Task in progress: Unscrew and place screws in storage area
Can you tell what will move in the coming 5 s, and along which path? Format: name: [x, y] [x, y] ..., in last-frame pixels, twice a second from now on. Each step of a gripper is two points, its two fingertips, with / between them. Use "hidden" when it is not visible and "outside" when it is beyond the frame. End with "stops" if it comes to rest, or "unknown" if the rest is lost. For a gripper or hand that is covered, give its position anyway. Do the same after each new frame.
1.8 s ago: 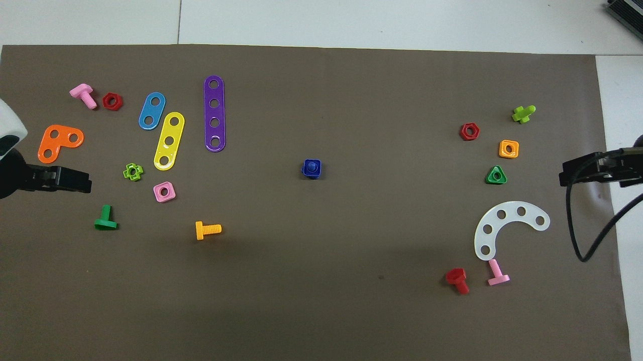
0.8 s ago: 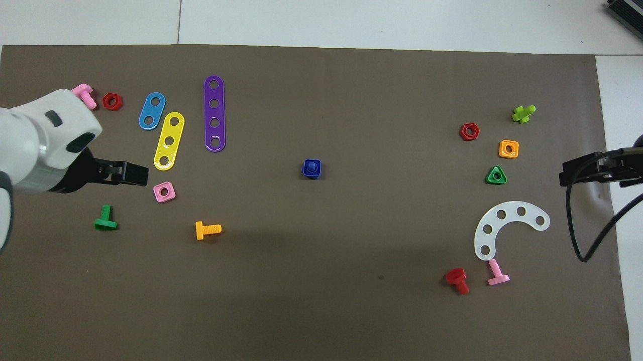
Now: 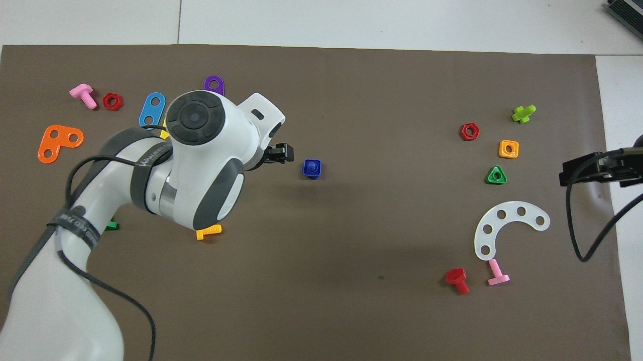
blue square nut: [312, 168] [312, 168] [312, 168] [312, 168] hidden hidden hidden hidden [232, 143] [218, 155] [208, 170]
robot's left gripper: [279, 156]/[240, 159] [313, 148]/[278, 152] [323, 154]/[290, 156] [324, 161]/[293, 160] [324, 165]/[298, 165] [322, 166]/[300, 165] [319, 166]/[302, 165] [317, 161]/[299, 161] [275, 141]/[257, 141] [221, 157]/[204, 154] [217, 170]/[193, 166]

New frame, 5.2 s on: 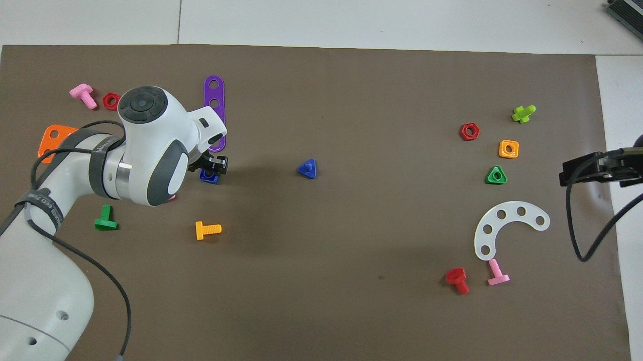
robot's left gripper: [218, 165]/[182, 159] [141, 151]/[99, 146] [86, 158]/[37, 156] [75, 168]/[21, 167] [77, 167]/[24, 166] [77, 166]/[24, 165] [62, 158]/[5, 159] [64, 158]/[8, 159] [62, 156]/[6, 157] [61, 151]/[3, 153] [60, 147]/[3, 150]
robot's right gripper: [622, 180]/[565, 179] [622, 180]/[565, 179] [575, 162]/[524, 163] [420, 166]/[375, 161] [341, 172]/[304, 170] [331, 163]/[297, 166] [324, 160]/[300, 163] [320, 160]/[304, 162] [315, 159]/[308, 160] [358, 132]/[350, 133] [463, 135]/[456, 137]

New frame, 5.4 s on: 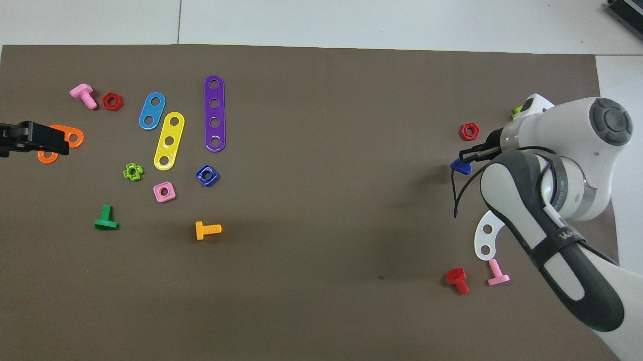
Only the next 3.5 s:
robot's right gripper: [470, 154]/[463, 156] [475, 162]/[469, 164] [478, 163]/[464, 167] [506, 147]/[471, 154] [555, 135]/[510, 133] [616, 171]/[560, 166] [616, 180]/[561, 175] [617, 180]/[561, 175]

